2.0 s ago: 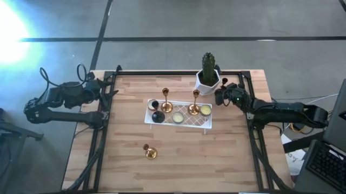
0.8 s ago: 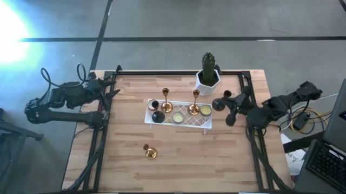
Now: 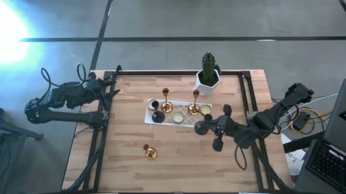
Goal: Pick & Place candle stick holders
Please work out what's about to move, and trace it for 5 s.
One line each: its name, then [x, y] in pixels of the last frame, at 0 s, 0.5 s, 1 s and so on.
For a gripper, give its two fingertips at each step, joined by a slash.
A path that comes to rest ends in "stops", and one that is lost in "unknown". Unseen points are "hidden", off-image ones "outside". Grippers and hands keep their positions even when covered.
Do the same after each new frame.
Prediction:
black candlestick holder: [204, 124] [198, 121] [198, 116] [200, 114] [199, 115] [200, 117] [200, 117] stops
robot's right gripper: [203, 122]/[203, 122] [197, 119]/[197, 119] [198, 113]/[198, 113] [199, 111]/[199, 111] [198, 113]/[198, 113] [199, 116]/[199, 116] [199, 115]/[199, 115] [199, 114]/[199, 114] [200, 113]/[200, 113] [200, 115]/[200, 112] [204, 116]/[206, 109]

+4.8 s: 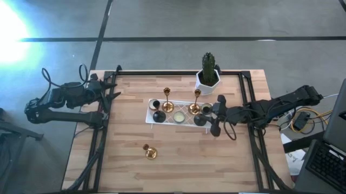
robot's left gripper: [120, 85]/[123, 92] [120, 85]/[123, 92] [124, 94]/[126, 101] [126, 110]/[128, 115] [132, 130]/[132, 134] [135, 142]/[134, 146] [135, 139]/[135, 142] [133, 120]/[133, 123] [129, 109]/[130, 112] [130, 126]/[129, 130] [135, 137]/[133, 141]
robot's right gripper: [201, 116]/[202, 111] [213, 117]/[215, 111] [221, 132]/[222, 128] [229, 127]/[229, 125] [232, 116]/[232, 116] [233, 112]/[233, 112] [231, 117]/[231, 117] [221, 138]/[221, 138] [210, 148]/[210, 148] [210, 143]/[210, 143] [227, 114]/[227, 114]

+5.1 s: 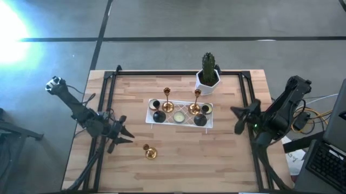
gold candlestick holder: [150, 151] [150, 151] [150, 151] [150, 151] [150, 151] [142, 140] [129, 93] [139, 70] [156, 54] [172, 60] [176, 69]
robot's left gripper: [135, 139]/[134, 143] [139, 144]/[138, 148] [143, 147]/[142, 151] [150, 149]/[148, 153] [153, 151]/[151, 154] [144, 137]/[144, 138] [125, 86]/[125, 87] [124, 58]/[125, 59] [149, 43]/[149, 43] [170, 46]/[170, 47] [176, 71]/[176, 72]
robot's right gripper: [230, 108]/[230, 108] [240, 89]/[240, 89] [253, 75]/[253, 75] stops

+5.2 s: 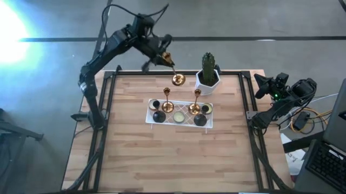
gold candlestick holder: [174, 71] [176, 69] [178, 82] [179, 92] [179, 96] [180, 99] [180, 100] [180, 101] stops
robot's left gripper: [172, 66]/[172, 67] [174, 64]/[173, 64] [179, 77]/[178, 78] [180, 88]/[179, 89] [180, 94]/[180, 94] [181, 96]/[180, 97] [181, 97]/[181, 98] [181, 100]/[180, 100] [182, 100]/[181, 101] [182, 100]/[181, 101] [184, 98]/[182, 100]

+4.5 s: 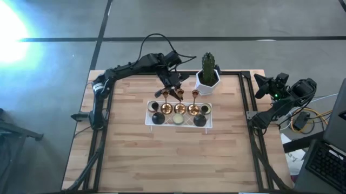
robot's left gripper: [182, 100]/[181, 101] [184, 98]/[182, 100] [184, 94]/[180, 98] [174, 79]/[172, 84] [156, 67]/[155, 70] [143, 77]/[143, 77] [137, 89]/[137, 89] [133, 111]/[133, 111] [131, 115]/[131, 115] [136, 111]/[136, 111] [136, 111]/[136, 111]

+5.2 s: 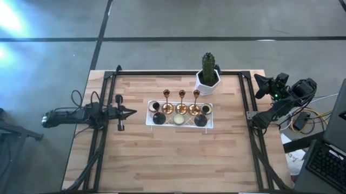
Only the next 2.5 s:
robot's right gripper: [254, 75]/[254, 75] [254, 75]/[254, 75] [241, 85]/[241, 85] [217, 105]/[217, 105] [218, 110]/[218, 110] [220, 112]/[220, 112]

